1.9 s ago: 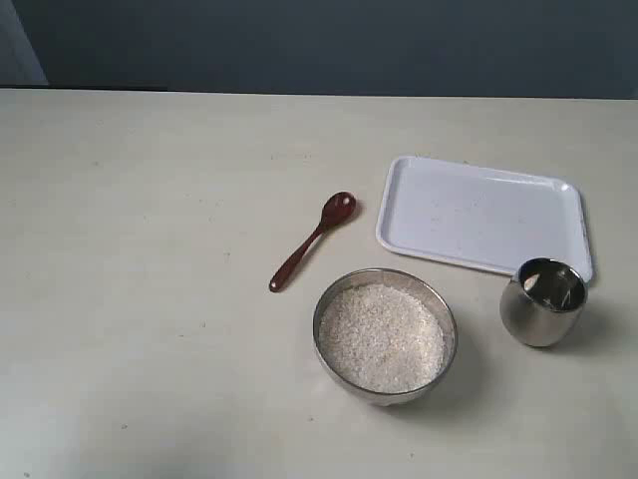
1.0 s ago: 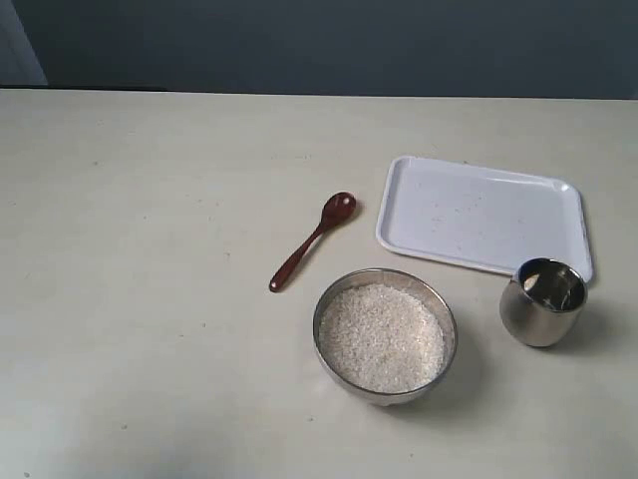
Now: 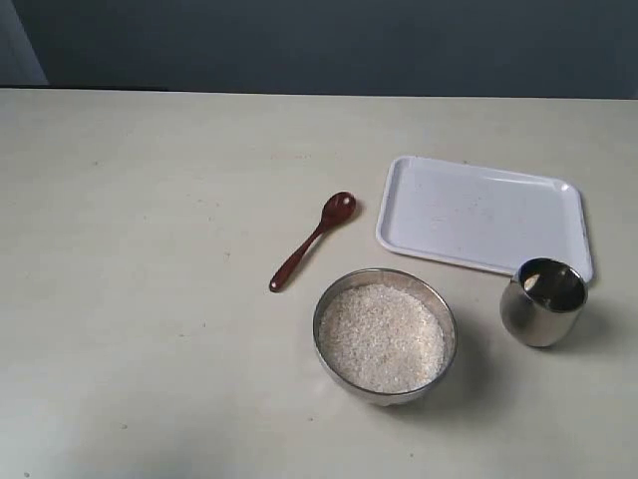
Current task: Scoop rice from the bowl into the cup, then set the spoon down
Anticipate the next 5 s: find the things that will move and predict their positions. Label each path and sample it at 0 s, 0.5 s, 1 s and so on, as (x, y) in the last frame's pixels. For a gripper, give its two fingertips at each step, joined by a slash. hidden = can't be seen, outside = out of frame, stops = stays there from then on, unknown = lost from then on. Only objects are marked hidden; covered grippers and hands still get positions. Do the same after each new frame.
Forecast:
dark red wooden spoon: (314, 239) (314, 239) (314, 239) (314, 239) (314, 239) (314, 239) (314, 239) (318, 244) (317, 255) (317, 227) (331, 161)
steel bowl of rice: (385, 336) (385, 336) (385, 336) (385, 336) (385, 336) (385, 336) (385, 336) (386, 339) (388, 348) stops
robot's right gripper: outside (379, 91)/(379, 91) (315, 102)/(317, 102) (263, 209)/(302, 222) (269, 256)/(307, 269) (265, 257)/(300, 273) (274, 261)/(306, 279) (281, 269)/(296, 277) (276, 289)/(292, 298) (284, 283)/(299, 289) (278, 190)/(294, 191)

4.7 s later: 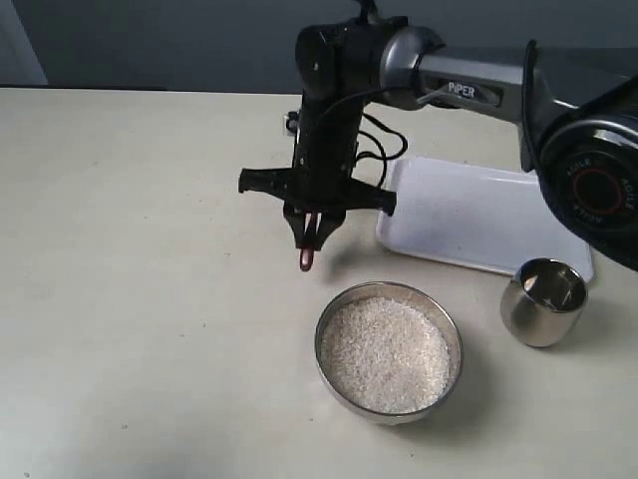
dark red wooden spoon: (317, 206) (340, 131) (363, 56) (445, 120) (457, 238) (461, 203) (528, 284) (488, 284) (467, 284) (456, 296) (446, 311)
robot's right gripper: (297, 248)/(313, 250) (301, 177)/(317, 176) (389, 96)/(400, 83) (505, 164)/(518, 147) (533, 303)/(543, 284) (536, 215)/(536, 192) (611, 273)/(606, 250) (567, 265)/(557, 244) (520, 260)/(506, 243) (496, 263)/(481, 247) (501, 286)/(486, 270)

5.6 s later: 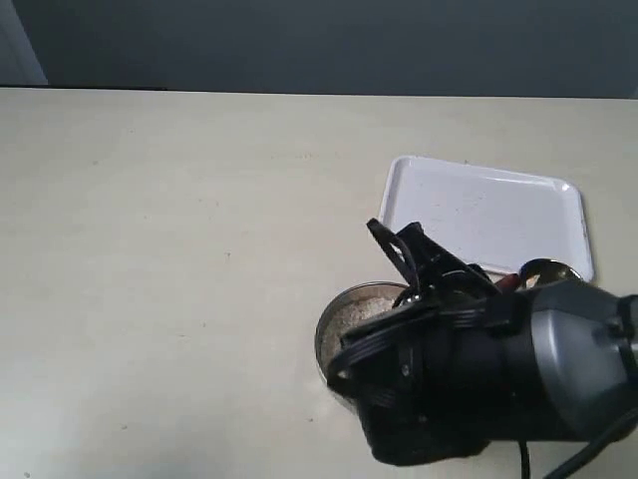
dark red wooden spoon: (439, 323) (444, 332) (450, 340) (455, 345) (455, 343) (444, 334) (432, 325) (440, 320) (450, 313) (463, 302) (477, 292)
robot's right gripper: (493, 309)/(479, 291) (508, 324)/(495, 305) (524, 319)/(512, 300) (528, 328)/(515, 308) (527, 323)/(514, 303) (510, 313)/(500, 293) (520, 320)/(514, 299) (526, 339)/(521, 318) (523, 353)/(519, 332) (536, 347)/(534, 326) (554, 331)/(553, 310)

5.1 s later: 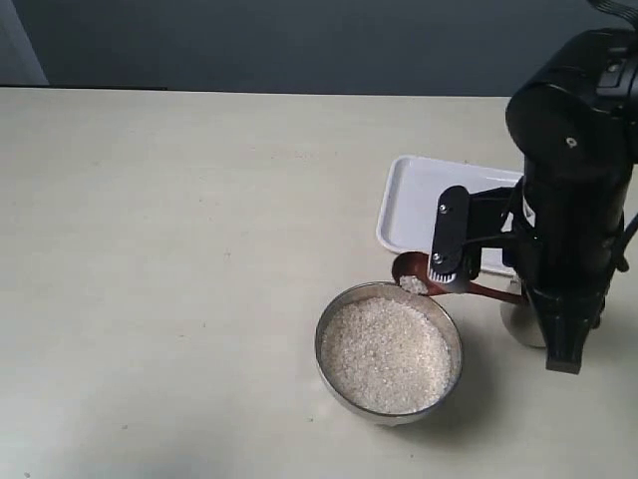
dark red wooden spoon: (480, 289) (522, 258) (558, 259) (581, 261) (603, 262) (626, 263) (629, 257) (623, 250) (627, 253) (619, 249) (613, 248)
robot's right gripper: (559, 329)/(559, 309) (598, 309)/(601, 290) (634, 315)/outside outside outside outside outside outside outside outside outside

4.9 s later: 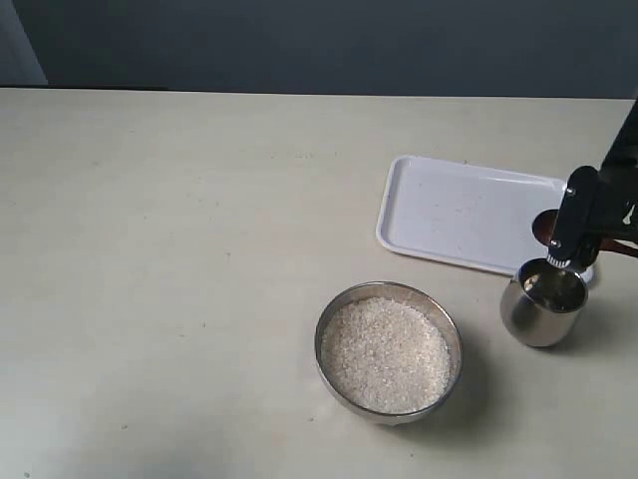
dark red wooden spoon: (612, 245) (616, 256) (620, 267) (615, 259) (599, 218) (566, 187) (513, 191) (512, 199) (510, 207) stops
robot's right gripper: outside outside outside outside outside (591, 172)/(605, 162) (537, 233)/(548, 226) (537, 233)/(548, 225) (553, 216)/(567, 207) (552, 57)/(552, 57) outside

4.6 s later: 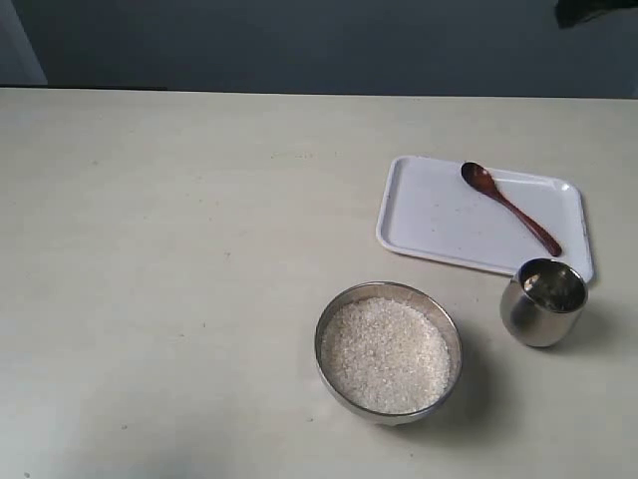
robot's right gripper: (565, 19)/(565, 19) outside outside outside outside outside outside stops

